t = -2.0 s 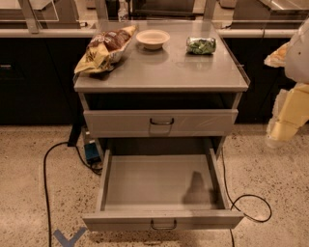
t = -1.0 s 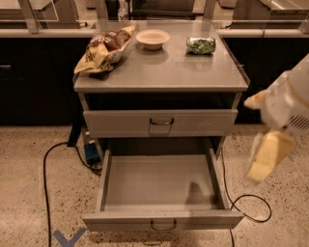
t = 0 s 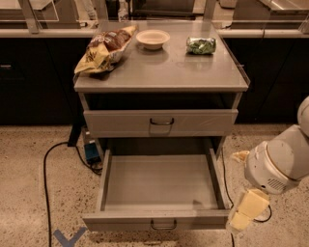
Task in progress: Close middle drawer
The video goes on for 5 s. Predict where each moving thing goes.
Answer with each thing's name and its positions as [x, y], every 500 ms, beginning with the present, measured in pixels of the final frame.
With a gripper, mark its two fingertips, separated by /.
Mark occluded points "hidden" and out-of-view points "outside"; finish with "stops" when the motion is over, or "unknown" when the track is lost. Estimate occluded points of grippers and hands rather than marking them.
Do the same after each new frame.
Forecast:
gray drawer with dark handle: [161, 185] [161, 185] [161, 185] [161, 185] [161, 185] [161, 185] [161, 185] [161, 184] [161, 181] [161, 181] [161, 176]
robot gripper: [232, 156]/[232, 230] [220, 168]/[220, 235] [205, 181]/[204, 244] [204, 193]/[200, 245] [203, 206]/[198, 245] [202, 209]/[196, 245] [197, 220]/[191, 245] [191, 222]/[183, 245] [185, 215]/[176, 245] [184, 213]/[176, 245] [183, 204]/[173, 244]

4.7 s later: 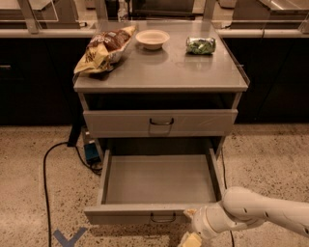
gray drawer with dark handle: [161, 180] [160, 174] [160, 171] [160, 171] [160, 171] [160, 166] [160, 165] [159, 156] [159, 156] [159, 156] [159, 149]
robot gripper: [184, 212]/[175, 245] [183, 199]/[172, 242] [182, 196]/[172, 240] [182, 197]/[172, 240] [182, 198]/[172, 240] [183, 189]/[172, 230] [183, 186]/[173, 225] [183, 166]/[171, 203] [181, 172]/[169, 209] [179, 175]/[167, 211] [178, 160]/[167, 194]

